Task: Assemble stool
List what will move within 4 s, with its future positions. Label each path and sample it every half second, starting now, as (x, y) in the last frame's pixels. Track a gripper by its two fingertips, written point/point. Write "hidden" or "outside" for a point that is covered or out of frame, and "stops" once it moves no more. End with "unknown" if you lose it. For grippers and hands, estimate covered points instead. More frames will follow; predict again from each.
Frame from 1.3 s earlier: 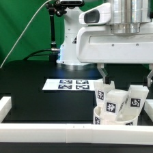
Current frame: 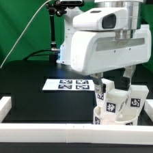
white stool leg: (115, 105) (115, 105) (115, 105) (114, 106) (113, 106) (112, 106) (110, 106) stops
white stool leg: (134, 102) (134, 102) (134, 102) (134, 102) (135, 102) (136, 103) (136, 103) (139, 105) (141, 107)
white stool leg: (105, 95) (105, 95) (105, 95) (105, 95) (106, 95) (107, 95) (108, 95) (114, 96) (122, 97)
round white stool seat: (115, 119) (115, 119) (115, 119) (116, 119) (116, 119) (117, 119) (118, 119) (121, 120) (124, 121)
gripper: (102, 92)/(123, 85) (101, 97)/(119, 90) (103, 99)/(117, 93) (104, 97)/(115, 94) (102, 97)/(117, 96) (103, 95)/(119, 97) (106, 94)/(121, 98) (109, 94)/(120, 99) (112, 94)/(120, 99)

